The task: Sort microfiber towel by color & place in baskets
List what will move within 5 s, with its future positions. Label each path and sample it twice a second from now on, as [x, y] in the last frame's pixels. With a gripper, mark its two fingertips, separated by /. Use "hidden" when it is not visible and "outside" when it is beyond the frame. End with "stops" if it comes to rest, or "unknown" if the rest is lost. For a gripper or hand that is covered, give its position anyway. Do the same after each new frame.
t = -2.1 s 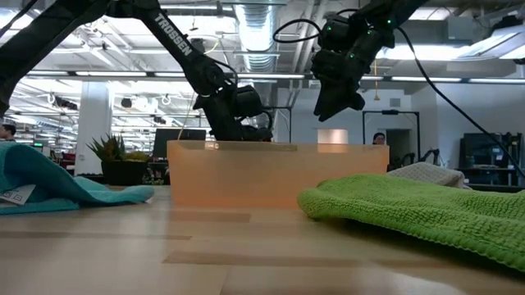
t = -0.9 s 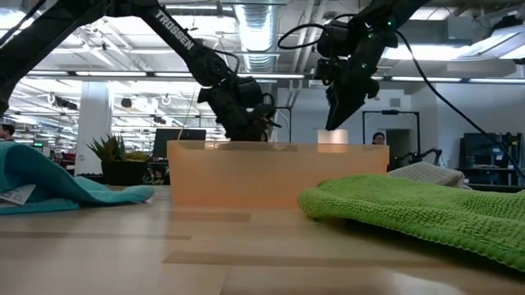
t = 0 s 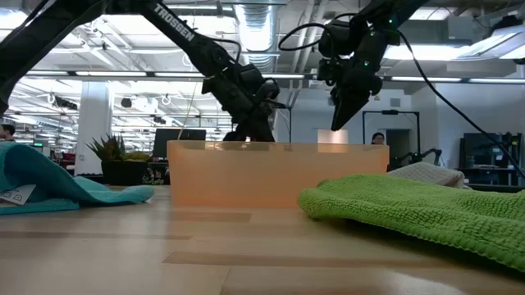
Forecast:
yellow microfiber towel: hidden [276, 168] [276, 158] [276, 145] [281, 112] [288, 82] [302, 84] [315, 112] [296, 130] [306, 129] [297, 149]
robot's left gripper: [274, 143]/[274, 143] [275, 137]/[275, 137] [273, 121]/[273, 121] [273, 99]/[273, 99] [274, 60]/[274, 60] [285, 16]/[285, 15] [298, 18]/[298, 18] [302, 31]/[302, 31] [259, 86]/[259, 86] [298, 56]/[298, 56] [284, 89]/[284, 89]
robot's right gripper: [337, 128]/[333, 129] [336, 126]/[333, 127] [337, 96]/[335, 99] [341, 65]/[338, 69] [345, 59]/[342, 64] [353, 45]/[350, 50] [354, 42]/[351, 47] [354, 43]/[351, 48] [353, 44]/[350, 48] stops

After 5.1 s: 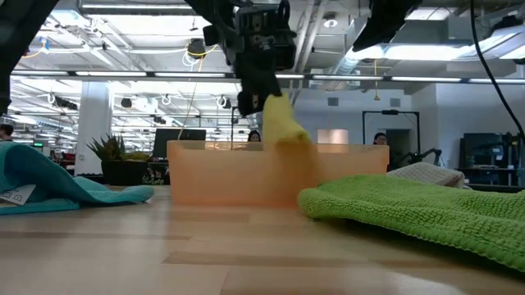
yellow microfiber towel: [291, 156] [277, 166] [268, 170] [264, 171] [259, 175] [256, 179] [253, 184] stops
robot's left gripper: [278, 97]/[278, 97] [253, 125]/[253, 125] [239, 134]/[239, 134] [238, 136]/[237, 135] [226, 140]/[222, 135] [224, 139]/[222, 135] [224, 104]/[226, 98] [223, 94]/[225, 89] stops
robot's right gripper: [354, 48]/[352, 52] [356, 37]/[351, 45] [356, 37]/[351, 45] [356, 38]/[351, 45] [357, 39]/[353, 46] [364, 44]/[360, 52] [386, 79]/[384, 84] [377, 124]/[379, 128] [370, 156]/[376, 157] [376, 178]/[382, 177] [378, 178]/[379, 178]

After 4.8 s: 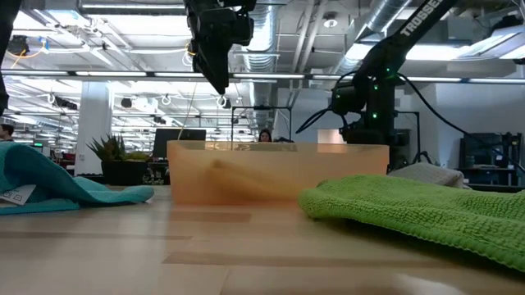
light gray waffle towel: [416, 178] [412, 177] [351, 166] [318, 148] [305, 140] [305, 138] [313, 134] [317, 131] [317, 132] [318, 133] [326, 134]
robot's left gripper: [224, 93]/[226, 87] [224, 93]/[226, 87] [225, 93]/[227, 87] [256, 85]/[259, 81] [283, 85]/[284, 82] [281, 95]/[283, 93] [286, 90]/[290, 86] [288, 88]/[292, 85] [285, 90]/[285, 90] [284, 91]/[284, 91] [289, 89]/[289, 89]
robot's right gripper: [376, 179]/[380, 178] [373, 174]/[373, 174] [331, 128]/[332, 128] [309, 96]/[309, 96] [302, 82]/[302, 82] [303, 79]/[303, 79] [309, 63]/[309, 63] [309, 64]/[309, 64] [312, 66]/[312, 66] [321, 71]/[321, 72] [328, 74]/[328, 74]

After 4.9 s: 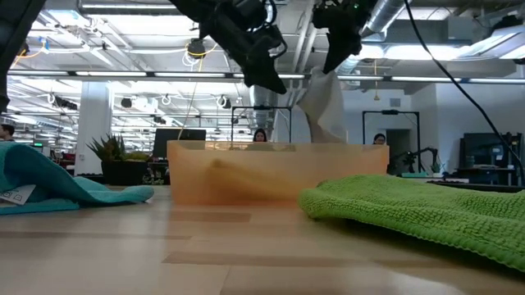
light gray waffle towel: [326, 134] [327, 134] [327, 133] [328, 133] [329, 133] [330, 134] [320, 140] [306, 146] [275, 134] [270, 126] [273, 122]
robot's left gripper: [287, 91]/[287, 91] [295, 83]/[295, 82] [297, 78]/[298, 77] [302, 89]/[303, 87] [302, 91]/[303, 90] [294, 99]/[294, 99] [288, 92]/[288, 92] [278, 98]/[278, 98] [271, 63]/[271, 63] [276, 48]/[276, 48] [274, 44]/[274, 44]
robot's right gripper: [326, 73]/[326, 74] [327, 72]/[327, 72] [326, 70]/[326, 71] [323, 67]/[323, 67] [324, 67]/[324, 67] [327, 71]/[326, 71] [327, 72]/[327, 73] [327, 73]/[327, 74] [311, 61]/[306, 61] [291, 62]/[288, 62] [287, 72]/[284, 72]

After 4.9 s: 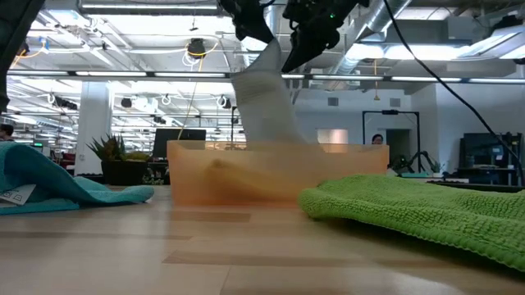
light gray waffle towel: [273, 121] [273, 124] [274, 125] [273, 125] [265, 117] [256, 108] [247, 98] [244, 93] [241, 87] [241, 87] [248, 94]
robot's left gripper: [275, 43]/[275, 43] [272, 46]/[272, 46] [272, 46]/[272, 46] [272, 47]/[272, 47] [268, 43]/[268, 43] [254, 16]/[254, 16] [251, 3]/[251, 3] outside outside outside outside
robot's right gripper: [287, 72]/[284, 72] [285, 72]/[282, 73] [281, 63]/[279, 67] [284, 60]/[282, 66] [280, 78]/[278, 83] [279, 78]/[277, 83] [278, 79]/[276, 82] [278, 79]/[276, 81] [279, 79]/[277, 82] [275, 78]/[274, 79] [295, 78]/[295, 78]

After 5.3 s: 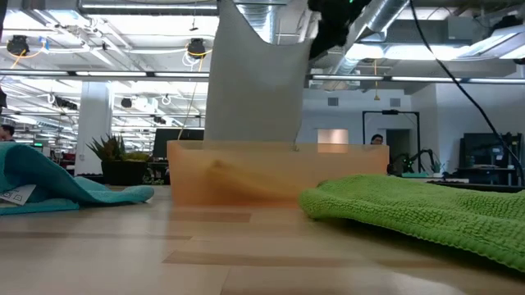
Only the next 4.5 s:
light gray waffle towel: [254, 98] [273, 101] [285, 113] [289, 104] [288, 98] [285, 98] [281, 98] [279, 94] [277, 98] [276, 104]
robot's left gripper: [220, 1]/[220, 1] [227, 10]/[227, 10] [255, 31]/[255, 31] [273, 14]/[273, 14] [279, 4]/[279, 4] [267, 23]/[267, 23] [234, 12]/[234, 12] [219, 9]/[219, 9] [213, 11]/[213, 11] [233, 9]/[233, 9]
robot's right gripper: [309, 57]/[309, 57] [326, 40]/[326, 40] [319, 43]/[319, 43] [310, 32]/[310, 32] [302, 21]/[302, 21] [306, 26]/[306, 26] [323, 20]/[323, 20] [332, 21]/[331, 21] [334, 21]/[334, 21] [317, 23]/[317, 23]

